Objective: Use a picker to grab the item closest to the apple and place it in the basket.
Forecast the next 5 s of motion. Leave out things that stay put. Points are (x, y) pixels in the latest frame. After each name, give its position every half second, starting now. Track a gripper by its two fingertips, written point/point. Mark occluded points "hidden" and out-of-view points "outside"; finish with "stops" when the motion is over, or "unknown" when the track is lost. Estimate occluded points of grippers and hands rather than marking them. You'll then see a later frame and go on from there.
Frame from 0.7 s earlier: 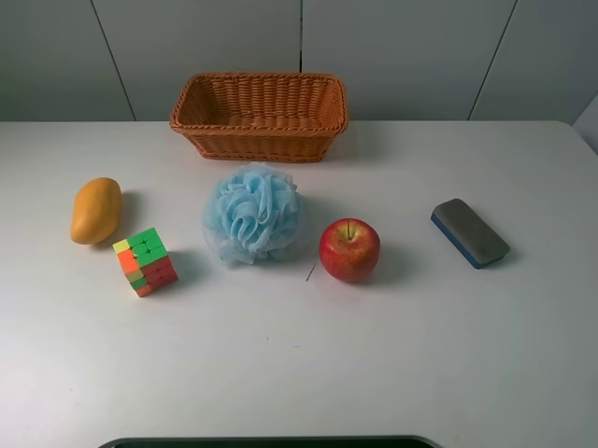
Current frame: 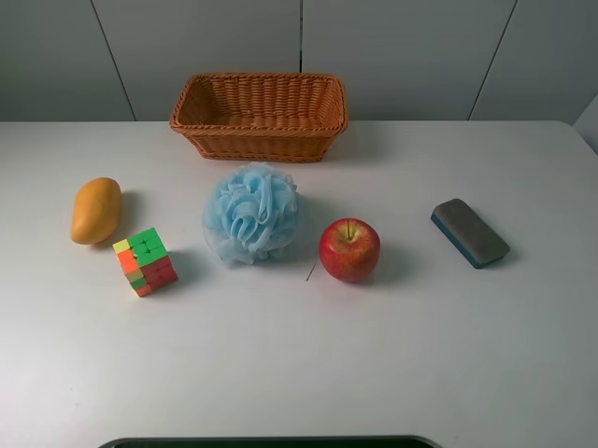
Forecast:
blue bath pouf: (252, 214) (252, 214) (252, 214) (252, 214) (252, 214) (253, 214) (254, 217) (256, 220) (257, 222) (257, 201) (259, 142)
black robot gripper: outside outside outside outside outside (214, 174)/(266, 194) (226, 198)/(279, 216) (241, 214)/(284, 229) (254, 216)/(280, 225) (254, 188)/(281, 197) (253, 119)/(279, 127)

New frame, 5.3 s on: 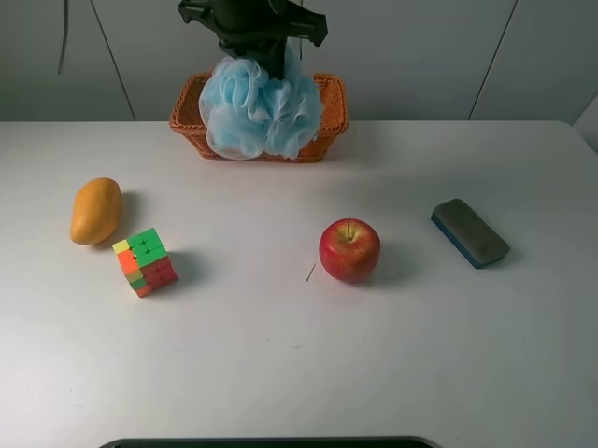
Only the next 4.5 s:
blue bath pouf: (261, 105) (251, 59) (272, 97) (279, 101) stops
black robot gripper: (253, 75)/(278, 82) (240, 32)/(262, 37) (262, 80)/(280, 82) (254, 81)/(295, 82) (211, 32)/(264, 32) outside outside outside outside outside

